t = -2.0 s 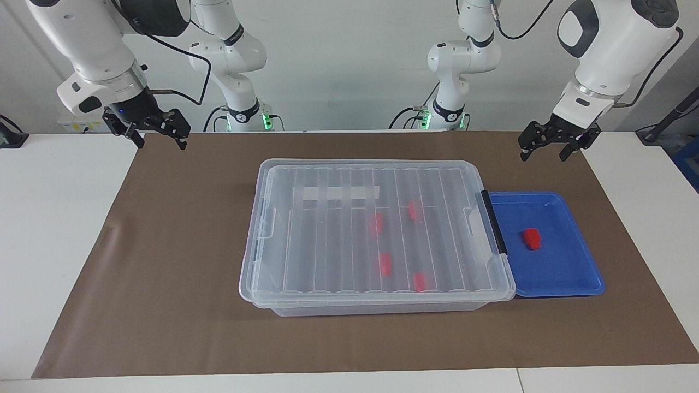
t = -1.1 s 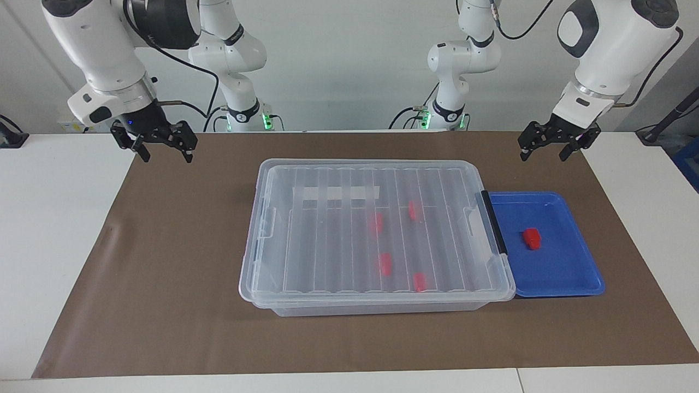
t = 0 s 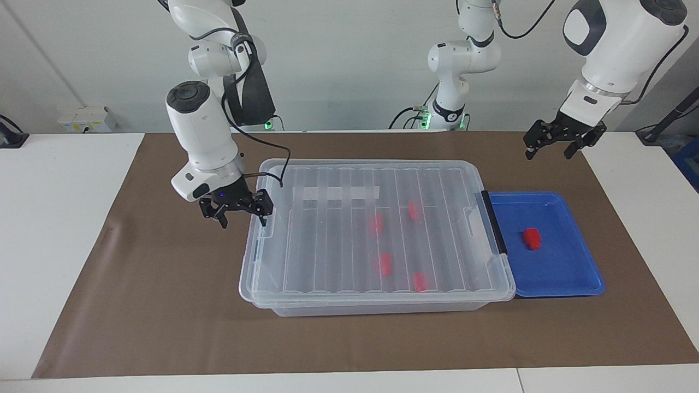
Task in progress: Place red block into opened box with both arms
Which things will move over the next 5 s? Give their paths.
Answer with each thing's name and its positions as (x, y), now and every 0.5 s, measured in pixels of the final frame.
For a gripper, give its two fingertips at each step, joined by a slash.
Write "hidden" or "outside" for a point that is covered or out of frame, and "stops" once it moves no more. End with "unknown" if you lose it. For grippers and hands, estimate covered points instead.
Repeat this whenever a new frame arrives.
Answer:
clear plastic box lid: (372, 229) (372, 229) (370, 229) (358, 229) (341, 229) (325, 229) (314, 229) (304, 229) (296, 229) stops
robot's left gripper: (532, 156)/(567, 155) (532, 156)/(567, 155) (532, 156)/(567, 155) (532, 156)/(567, 155) (531, 156)/(567, 155) (533, 152)/(569, 151) (551, 181)/(586, 178) (545, 221)/(578, 217) (537, 233)/(567, 229) (526, 243)/(554, 240) (522, 242)/(545, 239)
robot's right gripper: (227, 226)/(263, 224) (225, 231)/(261, 230) (222, 234)/(257, 234) (205, 236)/(240, 237) (186, 230)/(223, 232) (173, 227)/(210, 231) (159, 225)/(197, 230) (146, 221)/(184, 228) (137, 218)/(174, 226) (129, 216)/(166, 224) (134, 215)/(172, 222)

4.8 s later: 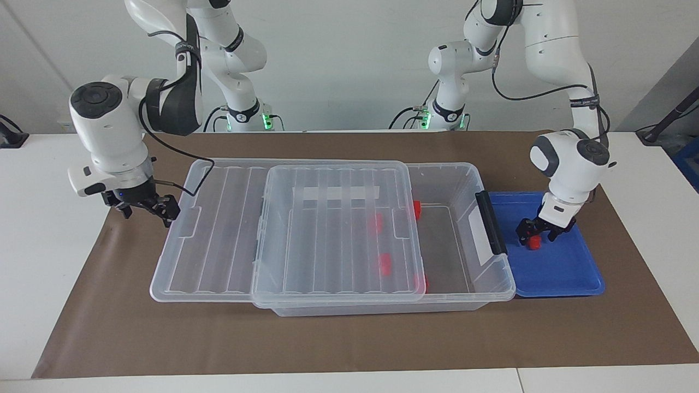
red block: (532, 238) (533, 238) (538, 235) (556, 213) (523, 210) (489, 214) (461, 218) (452, 221) (444, 229) (434, 242) (434, 247)
robot's left gripper: (525, 243)/(552, 239) (528, 240)/(539, 239) (531, 235)/(542, 234) (547, 212)/(558, 211) (512, 210)/(521, 207) (471, 215)/(480, 211) (445, 221)/(454, 218) (444, 224)/(455, 221) (430, 237)/(441, 235) (426, 245)/(437, 243) (427, 248)/(440, 245)
robot's right gripper: (130, 215)/(167, 224) (147, 218)/(182, 225) (141, 197)/(178, 204) (136, 153)/(175, 156) stops

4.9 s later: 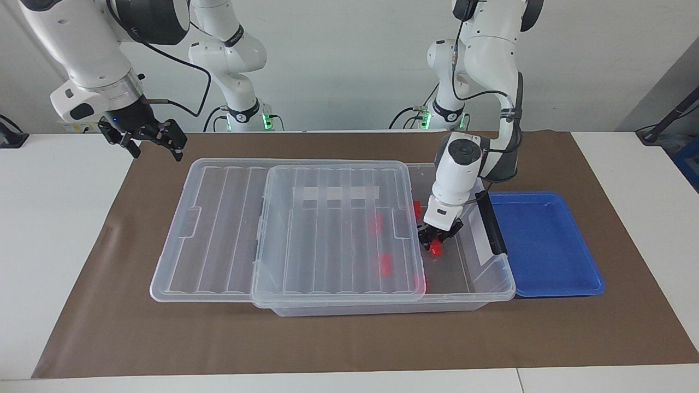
clear plastic box lid: (293, 229) (293, 229) (293, 229) (293, 229) (293, 229) (293, 229) (293, 229) (293, 229) (311, 229) (333, 229) (354, 229)
robot's left gripper: (428, 248)/(439, 246) (422, 248)/(448, 241) (426, 251)/(445, 236) (432, 244)/(448, 227) (442, 219)/(460, 200) (455, 190)/(482, 176) (497, 171)/(533, 166) (518, 168)/(557, 168) (521, 170)/(560, 170) (522, 170)/(561, 170) (510, 168)/(547, 169)
robot's right gripper: (139, 155)/(178, 158) (139, 155)/(179, 158) (139, 155)/(179, 158) (139, 155)/(179, 158) (141, 159)/(178, 161) (143, 179)/(146, 179) (137, 225)/(137, 225) (156, 240)/(157, 240) (185, 241)/(185, 241) (204, 240)/(204, 240) (227, 237)/(228, 237)

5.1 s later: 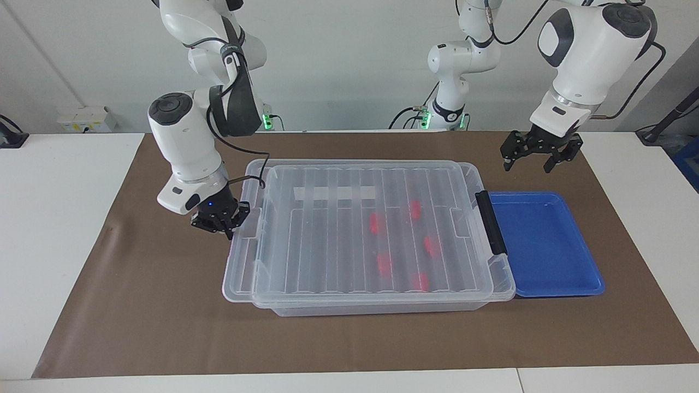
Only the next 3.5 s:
clear plastic box lid: (357, 229) (367, 229) stops
robot's right gripper: (231, 237)/(231, 237) (243, 235)/(243, 235) (244, 234)/(244, 234) (233, 234)/(247, 231) (161, 203)/(201, 199) (135, 155)/(174, 156) (137, 147)/(177, 149) (144, 147)/(184, 148)

